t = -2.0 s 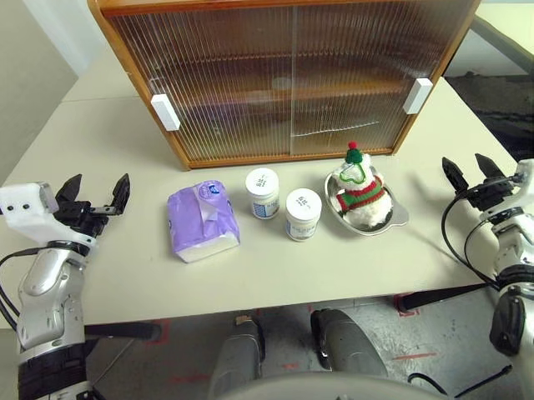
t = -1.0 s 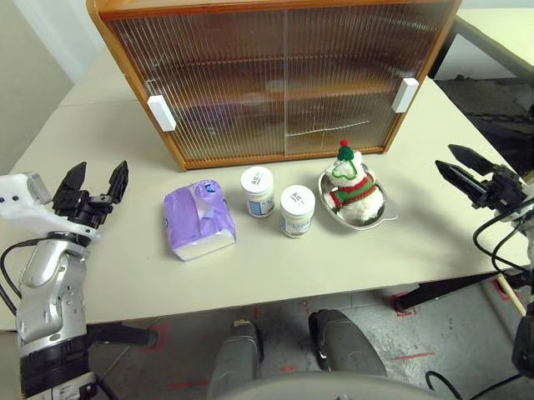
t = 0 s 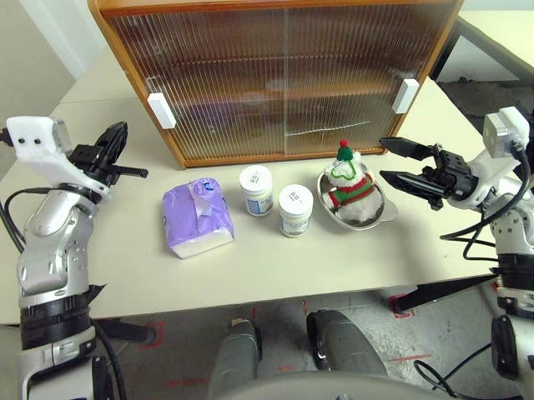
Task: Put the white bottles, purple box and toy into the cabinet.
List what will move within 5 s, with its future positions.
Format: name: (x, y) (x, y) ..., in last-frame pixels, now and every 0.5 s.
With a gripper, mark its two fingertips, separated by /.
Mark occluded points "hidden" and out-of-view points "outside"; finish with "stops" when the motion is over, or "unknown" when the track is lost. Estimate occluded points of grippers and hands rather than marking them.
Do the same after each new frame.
ribbed glass sliding door with white handle: (219, 82) (219, 82) (227, 81) (240, 80) (258, 80) (290, 79) (321, 78) (320, 78) (320, 78) (310, 80) (306, 82)
purple tissue pack: (198, 217) (198, 217) (203, 215) (206, 213) (205, 213) (202, 214) (199, 216) (194, 221) (194, 221) (184, 226) (186, 212)
white bottle with blue label: (257, 191) (257, 191) (263, 190) (265, 188) (264, 188) (260, 188) (257, 188) (250, 190) (250, 190) (245, 194) (244, 193)
white bottle with blue label: (295, 211) (295, 211) (301, 211) (303, 210) (301, 208) (298, 208) (295, 207) (289, 208) (289, 208) (285, 210) (282, 208)
ribbed glass sliding door with white streak: (356, 76) (356, 76) (364, 77) (366, 77) (362, 76) (357, 75) (352, 74) (343, 74) (344, 73) (335, 75) (331, 76)
left gripper: (123, 122)/(127, 123) (140, 112)/(144, 114) (154, 111)/(157, 113) (173, 111)/(176, 113) (196, 109)/(200, 112) (227, 109)/(230, 112) (258, 109)/(261, 112) (241, 112)/(245, 118) (174, 193)/(202, 200) (169, 232)/(181, 238) (168, 213)/(175, 215)
right gripper: (380, 173)/(379, 140) (370, 175)/(370, 141) (367, 177)/(368, 144) (365, 176)/(366, 143) (364, 175)/(365, 142) (363, 174)/(366, 141) (363, 173)/(368, 141) (360, 176)/(365, 143) (370, 172)/(375, 138) stops

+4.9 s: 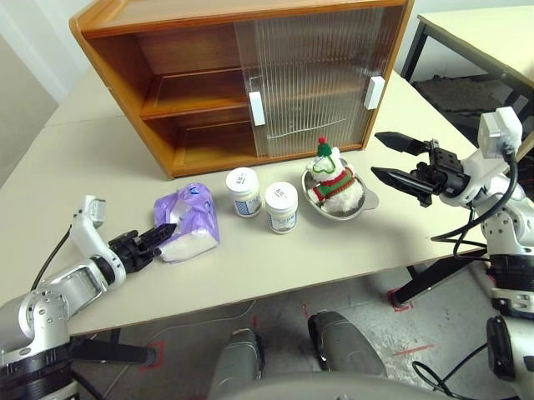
ribbed glass sliding door with white handle: (305, 82) (310, 81) (315, 80) (319, 80) (322, 79) (325, 79) (329, 78) (331, 78) (325, 78) (321, 78) (314, 78)
purple tissue pack: (186, 223) (184, 169) (189, 136) (194, 104) (198, 78) (200, 76) (202, 74) (203, 70) (198, 66) (194, 62) (187, 66)
white bottle with blue label: (244, 193) (245, 194) (248, 193) (251, 192) (254, 191) (255, 191) (257, 190) (259, 190) (255, 191) (252, 191) (248, 192)
white bottle with blue label: (281, 208) (284, 211) (287, 210) (290, 209) (292, 208) (294, 209) (296, 209) (297, 209) (294, 208) (291, 208) (287, 209)
ribbed glass sliding door with white streak: (330, 76) (335, 76) (339, 76) (343, 75) (346, 75) (350, 75) (353, 75) (356, 75) (350, 74) (345, 73) (339, 74)
left gripper: (170, 223)/(177, 226) (161, 170)/(169, 171) (167, 130)/(175, 131) (173, 90)/(181, 92) (177, 55)/(193, 53) (186, 74)/(197, 73) (194, 92)/(201, 94) (202, 94)/(206, 97) (207, 87)/(211, 89) (212, 78)/(216, 80) (217, 138)/(238, 157)
right gripper: (370, 168)/(374, 134) (368, 170)/(372, 136) (367, 173)/(371, 139) (366, 175)/(370, 142) (365, 177)/(369, 144) (361, 177)/(365, 144) (358, 177)/(361, 144) (356, 178)/(359, 145) (356, 179)/(359, 146) stops

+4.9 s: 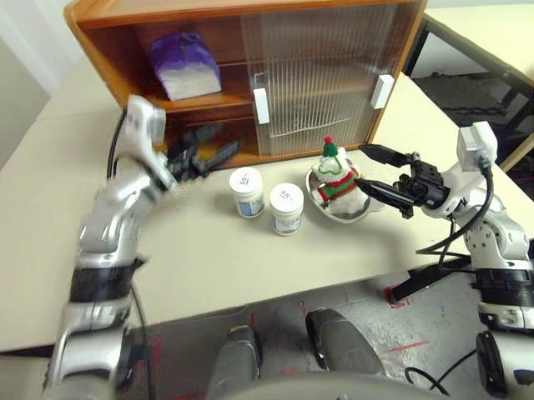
purple tissue pack: (186, 67) (193, 65) (189, 64) (190, 65) (189, 66) (191, 65) (193, 64) (196, 62) (189, 64) stops
white bottle with blue label: (247, 193) (250, 190) (249, 191) (249, 188) (242, 184) (226, 160) (222, 138) (224, 128) stops
left gripper: (219, 127)/(239, 144) (212, 185)/(235, 209) (224, 190)/(246, 213) (236, 189)/(258, 209) (237, 187)/(260, 202) (221, 165)/(245, 177) (215, 144)/(239, 154) (217, 135)/(241, 143) (214, 136)/(243, 144) (213, 140)/(232, 146) (211, 144)/(222, 147)
right gripper: (354, 180)/(358, 146) (350, 188)/(352, 152) (342, 186)/(344, 149) (343, 182)/(345, 145) (343, 180)/(345, 143) (341, 179)/(343, 144) (340, 179)/(342, 144) (340, 178)/(343, 143) (343, 178)/(346, 143) stops

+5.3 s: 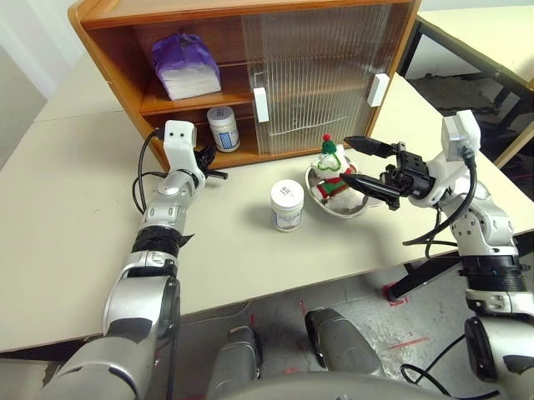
ribbed glass sliding door with white handle: (311, 78) (310, 78) (303, 78) (295, 78) (298, 79) (299, 78) (308, 78) (308, 78) (306, 79) (301, 79) (300, 78)
purple tissue pack: (186, 67) (184, 67) (177, 68) (170, 71) (173, 70) (173, 71) (182, 69) (182, 69) (181, 71) (174, 71) (174, 71)
white bottle with blue label: (223, 129) (222, 129) (242, 126) (239, 127) (242, 127) (242, 127) (249, 126) (249, 126) (248, 127) (244, 127) (243, 127)
white bottle with blue label: (287, 205) (286, 205) (282, 205) (277, 206) (279, 206) (282, 205) (297, 203) (298, 204) (298, 204) (252, 172) (213, 142)
ribbed glass sliding door with white streak: (334, 73) (333, 73) (325, 72) (317, 73) (320, 74) (322, 73) (330, 73) (330, 73) (329, 74) (324, 74) (324, 73)
left gripper: (210, 146)/(215, 148) (207, 130)/(212, 132) (225, 133)/(230, 136) (217, 145)/(225, 150) (216, 183)/(239, 201) (253, 201)/(270, 225) (277, 201)/(293, 228) (292, 204)/(308, 231) (295, 205)/(308, 227) (246, 174)/(266, 189) (204, 147)/(229, 155)

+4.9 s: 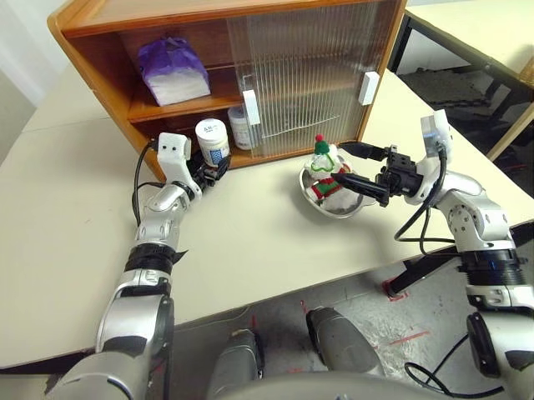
ribbed glass sliding door with white handle: (300, 78) (300, 78) (298, 78) (297, 78) (299, 78) (306, 78) (300, 78) (299, 78) (275, 82) (240, 88) (200, 96)
purple tissue pack: (174, 71) (174, 71) (172, 71) (172, 72) (174, 73) (183, 71) (175, 72) (174, 72) (173, 76) (169, 79) (164, 78)
white bottle with blue label: (214, 143) (209, 137) (206, 134) (204, 135) (205, 135) (211, 133) (206, 134) (204, 135) (204, 137) (201, 139) (199, 138)
ribbed glass sliding door with white streak: (324, 73) (323, 73) (321, 72) (320, 72) (321, 73) (327, 73) (322, 72) (320, 72) (315, 75) (312, 77) (309, 76)
left gripper: (205, 148)/(230, 157) (200, 143)/(225, 150) (196, 139)/(223, 146) (191, 138)/(224, 143) (203, 153)/(228, 156) (260, 136)/(264, 140) (287, 110)/(291, 114) (267, 101)/(270, 104) (241, 100)/(244, 103) (204, 106)/(208, 108) (160, 114)/(164, 117)

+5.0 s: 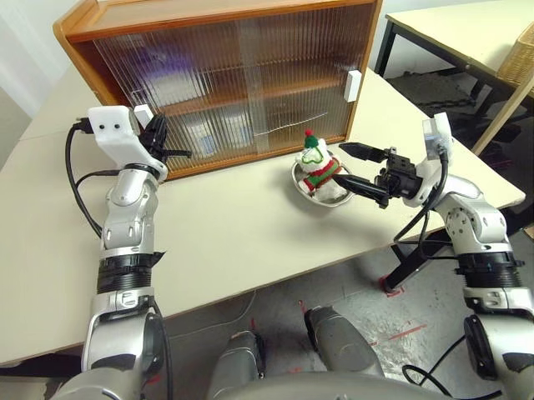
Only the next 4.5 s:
ribbed glass sliding door with white handle: (200, 96) (181, 99) (180, 100) (179, 100) (179, 100) (184, 97) (187, 97) (189, 97) (186, 97) (190, 95)
purple tissue pack: (164, 78) (163, 76) (162, 77) (161, 77) (162, 77) (167, 74) (171, 74) (174, 72) (170, 72) (175, 71)
white bottle with blue label: (236, 129) (235, 129) (235, 130) (236, 130) (237, 129) (241, 128) (244, 128) stops
ribbed glass sliding door with white streak: (309, 76) (308, 76) (309, 76) (313, 76) (315, 76) (320, 75) (308, 78) (277, 80) (236, 86) (215, 89)
left gripper: (160, 114)/(164, 117) (140, 117)/(144, 119) (153, 129)/(176, 135) (160, 152)/(191, 167) (161, 170)/(189, 193) (171, 184)/(197, 214) (169, 183)/(196, 213) (166, 186)/(193, 216) (164, 188)/(191, 217) (161, 187)/(190, 215)
right gripper: (331, 176)/(339, 145) (331, 176)/(337, 146) (333, 172)/(341, 143) (352, 138)/(360, 121) (382, 95)/(383, 92) (374, 89)/(375, 85) (360, 88)/(363, 85) (330, 92)/(332, 88) (294, 96)/(296, 92) (277, 92)/(280, 88)

